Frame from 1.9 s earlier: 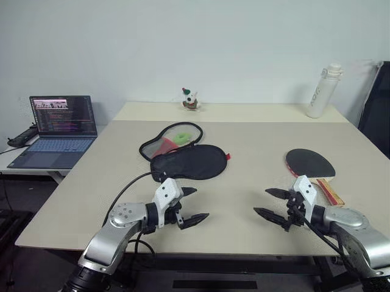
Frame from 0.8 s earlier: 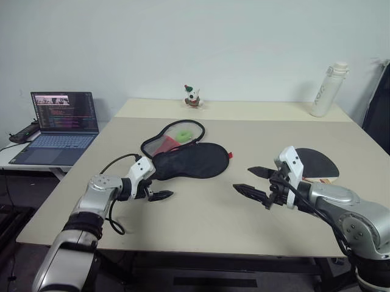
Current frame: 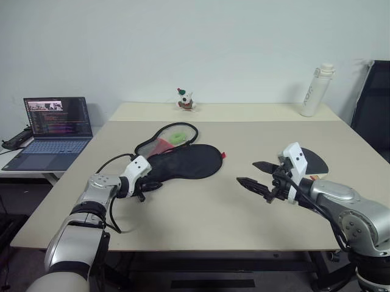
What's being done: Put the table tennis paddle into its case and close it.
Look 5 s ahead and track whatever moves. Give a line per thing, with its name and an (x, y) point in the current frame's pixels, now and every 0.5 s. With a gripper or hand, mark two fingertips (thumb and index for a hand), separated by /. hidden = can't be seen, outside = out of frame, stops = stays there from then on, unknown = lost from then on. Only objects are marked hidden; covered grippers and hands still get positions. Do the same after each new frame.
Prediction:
black and red paddle case: (177, 153) (183, 156) (212, 167) (217, 170) (217, 170) (215, 169) (215, 169) (222, 175) (234, 173) stops
green ring zipper pull: (177, 138) (182, 137) (200, 147) (202, 149) (202, 149) (199, 150) (199, 150) (202, 151) (208, 154) stops
left gripper: (163, 184)/(156, 175) (172, 184)/(169, 181) (216, 197)/(212, 193) (218, 203)/(213, 190) (181, 190)/(174, 178) (181, 187)/(174, 175) (182, 187)/(176, 175) (186, 188)/(180, 176) (192, 191)/(186, 178) (195, 191)/(189, 178) (203, 190)/(198, 175)
right gripper: (236, 178)/(252, 164) (239, 177)/(255, 163) (246, 183)/(261, 168) (247, 184)/(264, 173) (229, 197)/(243, 186) (215, 198)/(228, 187) (216, 195)/(223, 189) (237, 199)/(240, 196) (266, 188)/(268, 185) (274, 182)/(277, 178) (293, 179)/(306, 166)

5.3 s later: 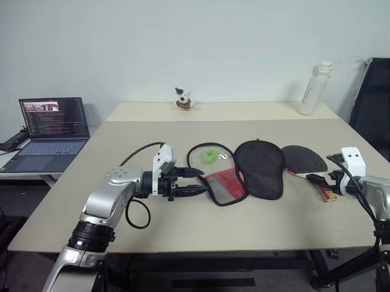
black and red paddle case: (237, 172) (236, 172) (237, 172) (235, 172) (233, 172) (233, 172) (233, 172) (234, 172) (236, 172) (240, 171) (249, 168)
table tennis paddle: (307, 167) (304, 166) (308, 164) (287, 156) (260, 156) (257, 161) (256, 162) stops
left gripper: (208, 189)/(204, 173) (210, 187)/(206, 172) (209, 188)/(205, 172) (205, 188)/(201, 173) (203, 188)/(199, 172) (202, 189)/(198, 174) (202, 189)/(197, 174) (196, 185)/(191, 174) (193, 179)/(190, 174) (208, 174)/(205, 171) (221, 159)/(219, 157)
right gripper: (306, 176)/(327, 158) (302, 177)/(319, 160) (306, 177)/(316, 166) (288, 173)/(293, 168) (259, 174)/(265, 169) (255, 177)/(261, 172) (251, 178)/(262, 170) (246, 182)/(263, 172) (245, 188)/(265, 175) (252, 187)/(272, 175) (269, 177)/(289, 169)

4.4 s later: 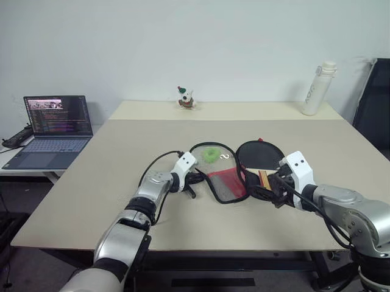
black and red paddle case: (238, 171) (247, 169) (257, 167) (257, 167) (251, 167) (245, 166) (225, 181) (216, 200) (219, 203) (222, 204) (223, 205)
table tennis paddle: (261, 164) (259, 163) (257, 163) (258, 164) (252, 163) (246, 162) (225, 176) (216, 194) (219, 197) (223, 197) (223, 198)
green ring zipper pull: (211, 155) hidden hidden (209, 155) (204, 156) (199, 157) (191, 159) (184, 167) (187, 169) (190, 169) (191, 168)
left gripper: (205, 177)/(202, 174) (219, 162)/(216, 160) (232, 148)/(230, 145) (211, 159)/(209, 156) (207, 158)/(206, 156) (196, 171)/(195, 169) (188, 187)/(186, 185) (191, 193)/(190, 190) (192, 192)/(190, 190) (187, 188)/(186, 186) (186, 177)/(181, 174)
right gripper: (249, 189)/(268, 176) (266, 179)/(286, 171) (283, 169)/(303, 165) (268, 174)/(274, 172) (262, 173)/(267, 172) (252, 175)/(257, 173) (230, 190)/(233, 188) (223, 211)/(226, 208) (228, 213)/(235, 208) (230, 207)/(250, 197) (204, 200)/(221, 187)

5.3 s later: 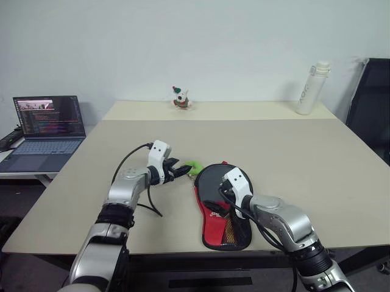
green ring zipper pull: (193, 168) (191, 167) (193, 167) (194, 167) (200, 158) hidden hidden hidden hidden hidden (233, 174)
white handheld controller: hidden hidden hidden hidden hidden hidden (9, 122) (9, 124) (9, 134) (5, 148) hidden
left gripper: (192, 167)/(179, 160) (199, 170)/(184, 164) (196, 170)/(191, 167) (196, 169)/(193, 166) (201, 160)/(198, 157) (210, 159)/(207, 156) (220, 160)/(218, 158) (227, 161)/(225, 159) (232, 163)/(230, 160) (238, 166)/(235, 158) (241, 162)/(226, 152)
right gripper: (202, 202)/(219, 188) (200, 201)/(218, 188) (203, 197)/(218, 184) (200, 194)/(214, 181) (198, 198)/(213, 186) (198, 207)/(212, 194) (196, 214)/(212, 202) (195, 218)/(212, 207) (195, 219)/(212, 208) (194, 221)/(212, 209) (197, 223)/(214, 209)
human hand: outside outside outside outside outside outside (11, 111)/(13, 109) (12, 113)/(17, 113) (13, 122)/(25, 125) (9, 135)/(27, 141) outside

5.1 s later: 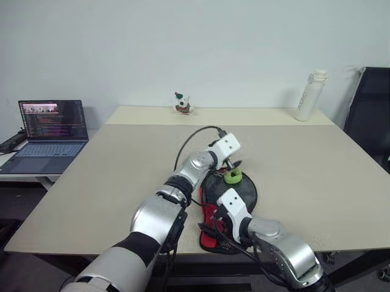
green ring zipper pull: (233, 176) (227, 173) (236, 173) (233, 173) (233, 172) (231, 170) (229, 168) (232, 166) (229, 156) (225, 152) (241, 153)
left gripper: (242, 161)/(224, 152) (196, 169)/(185, 159) (208, 206)/(201, 187) (223, 213)/(214, 192) (224, 214)/(215, 193) (226, 211)/(217, 191) (229, 208)/(218, 190) (230, 208)/(219, 190) (230, 210)/(220, 190) stops
right gripper: (197, 224)/(214, 209) (221, 231)/(233, 208) (236, 217)/(249, 196) (235, 178)/(250, 166) (231, 170)/(242, 159) (229, 169)/(237, 162) (227, 167)/(231, 164) (230, 165)/(233, 162) (226, 155)/(229, 152) (222, 151)/(225, 148) (237, 152)/(240, 150)

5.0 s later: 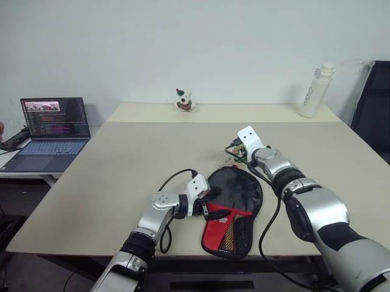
black and red paddle case: (232, 210) (233, 210) (235, 211) (239, 212) (243, 216) (242, 216) (235, 215) (233, 215) (232, 214) (221, 210) (216, 210)
table tennis paddle: (234, 204) (235, 204) (237, 204) (241, 206) (246, 210) (245, 210) (237, 209) (236, 208) (234, 207) (223, 203) (216, 204)
green ring zipper pull: (241, 153) (252, 160) (268, 166) (278, 195) (286, 217) (276, 203) (270, 203) (268, 201) (266, 199) (249, 188) (240, 185)
left gripper: (232, 211)/(222, 190) (233, 211)/(222, 190) (235, 212)/(224, 191) (238, 213)/(229, 192) (243, 215)/(234, 194) (243, 216)/(234, 194) (230, 214)/(221, 191) (199, 200)/(191, 181) (199, 203)/(190, 184) (200, 205)/(191, 187) (205, 208)/(195, 189)
right gripper: (237, 152)/(240, 150) (249, 159)/(252, 156) (265, 167)/(268, 163) (278, 195)/(282, 192) (284, 218)/(288, 214) (276, 204)/(280, 192) (270, 170)/(279, 162) (252, 177)/(261, 172) (247, 176)/(253, 172) (226, 167)/(232, 163) (213, 162)/(219, 158)
human hand: (1, 139)/(3, 127) (10, 161)/(14, 150) outside outside outside outside outside outside outside outside outside

